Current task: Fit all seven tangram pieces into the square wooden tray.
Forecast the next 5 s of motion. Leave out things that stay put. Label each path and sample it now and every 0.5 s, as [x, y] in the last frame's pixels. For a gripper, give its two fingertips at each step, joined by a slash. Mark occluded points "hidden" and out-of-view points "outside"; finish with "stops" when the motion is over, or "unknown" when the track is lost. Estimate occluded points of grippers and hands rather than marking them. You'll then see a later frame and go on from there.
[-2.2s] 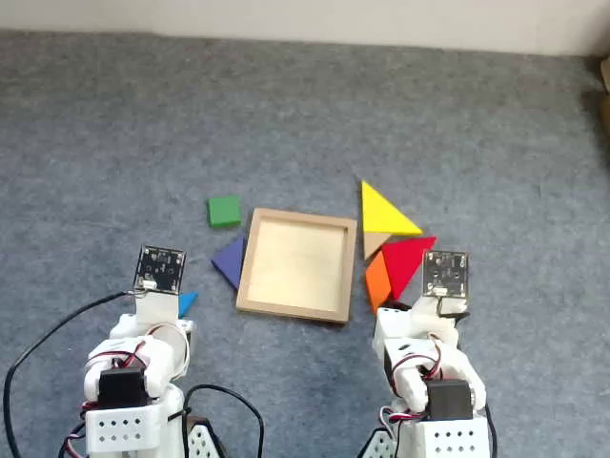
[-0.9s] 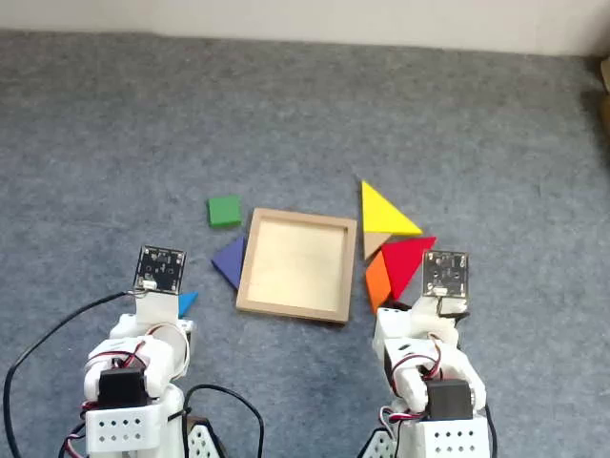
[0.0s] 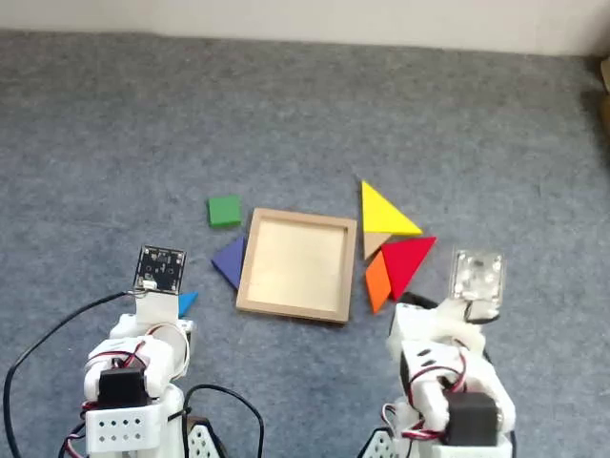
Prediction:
large red triangle: [405, 261] [405, 261] [405, 261] [405, 261] [405, 261] [406, 262] [409, 262] [404, 259] [362, 254] [330, 268] [328, 270]
right gripper: [425, 343]/[433, 344] [407, 310]/[424, 316] [388, 276]/[415, 287] [382, 253]/[414, 271] [388, 249]/[418, 271] [392, 250]/[420, 271] [396, 251]/[423, 271] [390, 250]/[418, 267] [346, 248]/[379, 256] [313, 265]/[347, 265] [309, 268]/[344, 266]

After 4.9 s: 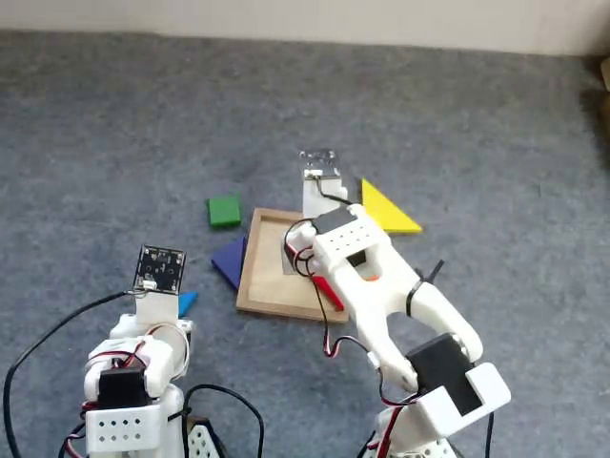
large yellow triangle: [382, 212] [382, 212] [382, 212] [382, 212] [382, 212] [385, 213] [388, 218] [392, 218] [397, 219] [412, 219] [413, 220]
right gripper: [311, 267]/[345, 266] [301, 271]/[339, 267] [305, 265]/[345, 259] [327, 244]/[368, 237] [350, 224]/[392, 216] [367, 220]/[403, 207] [371, 231]/[403, 209] [378, 235]/[405, 208] [383, 238]/[409, 210] [392, 236]/[419, 209] [389, 232]/[419, 207]

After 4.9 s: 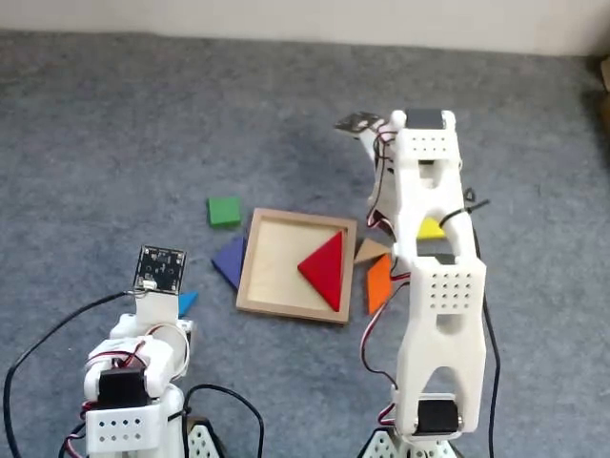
small tan triangle: [371, 251] [371, 251] [371, 256] [372, 262] [373, 267] stops
right gripper: [389, 232]/[418, 207] [391, 233]/[420, 207] [393, 235]/[422, 209] [396, 237]/[424, 210] [398, 239]/[425, 212] [391, 239]/[419, 214] [377, 241]/[414, 219] [373, 239]/[415, 220] [376, 219]/[417, 210] [378, 224]/[417, 214] [379, 231]/[417, 218]

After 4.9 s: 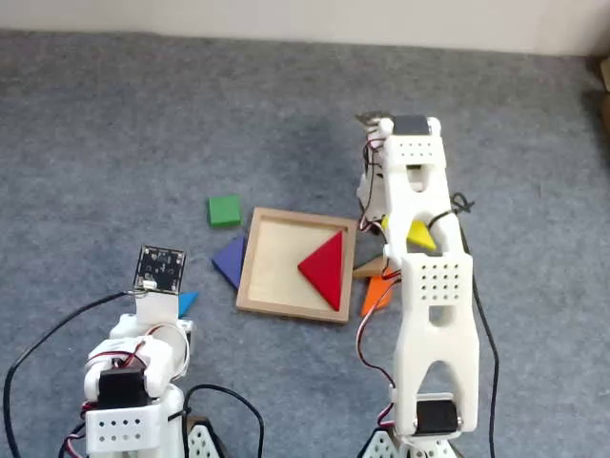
large yellow triangle: [407, 226] [409, 226] [385, 214] [360, 215] [333, 226] [307, 236] hidden [301, 238] stops
left gripper: [160, 345]/[168, 346] [160, 345]/[168, 346] [160, 345]/[168, 346] [160, 345]/[168, 346] [160, 345]/[168, 346] [160, 345]/[168, 346] [160, 345]/[168, 346] [160, 345]/[168, 346] [160, 345]/[168, 346] [160, 345]/[168, 346] [133, 342]/[141, 342]
right gripper: [378, 232]/[417, 219] [383, 228]/[418, 218] [360, 218]/[395, 205] [337, 223]/[370, 205] [315, 238]/[344, 215] [293, 254]/[318, 225] [290, 275]/[313, 246] [286, 235]/[310, 211] [294, 251]/[310, 232] [294, 248]/[307, 232] [345, 232]/[357, 222]

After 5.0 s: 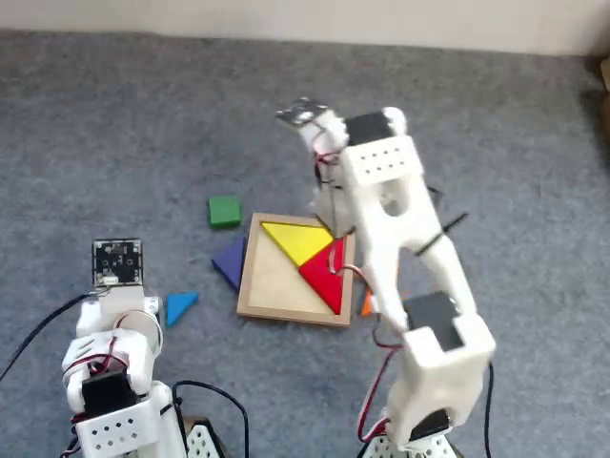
small light blue triangle: [178, 304] [178, 304] [178, 304] [178, 304] [178, 304] [178, 303] [178, 303] [177, 288] hidden [278, 283] [300, 296]
left gripper: [133, 342]/[141, 342] [127, 339]/[134, 340] [132, 323]/[139, 326] [150, 304]/[157, 309] [161, 298]/[182, 316] [167, 294]/[193, 316] [169, 295]/[192, 313] [169, 280]/[190, 298] [227, 268]/[242, 290] [278, 270]/[288, 294] [288, 271]/[303, 298]
right gripper: [345, 232]/[357, 222] [396, 285]/[410, 279] [426, 315]/[440, 312] [429, 330]/[443, 327] stops

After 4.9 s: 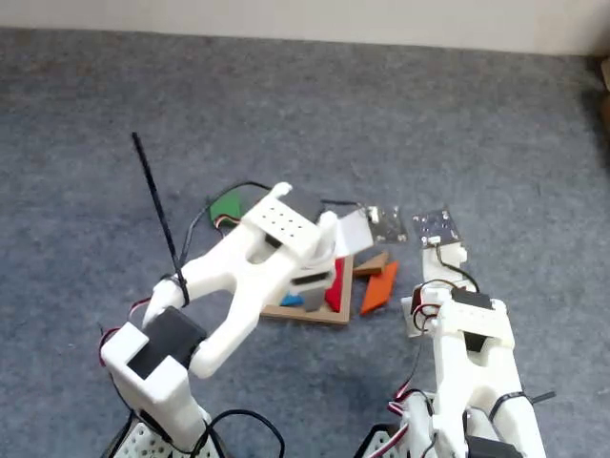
green square: [225, 209] [225, 209] [225, 209] [225, 209] [215, 204] [224, 204] [247, 233] [268, 276] [273, 284] stops
left gripper: [299, 281]/[312, 310] [244, 228]/[269, 248] [220, 212]/[255, 224] [206, 209]/[251, 215] [199, 201]/[237, 210] [209, 198]/[243, 212] [233, 224]/[267, 243] [255, 264]/[290, 289] [264, 256]/[302, 277] [301, 256]/[333, 275] [347, 267]/[368, 286]
right gripper: [429, 330]/[443, 327] [429, 330]/[443, 327] [429, 331]/[444, 328] [430, 331]/[444, 328] [430, 331]/[444, 328] [430, 331]/[444, 328] [430, 331]/[444, 328] [430, 331]/[444, 328] [432, 331]/[447, 329] [439, 330]/[454, 330] [447, 328]/[461, 330]

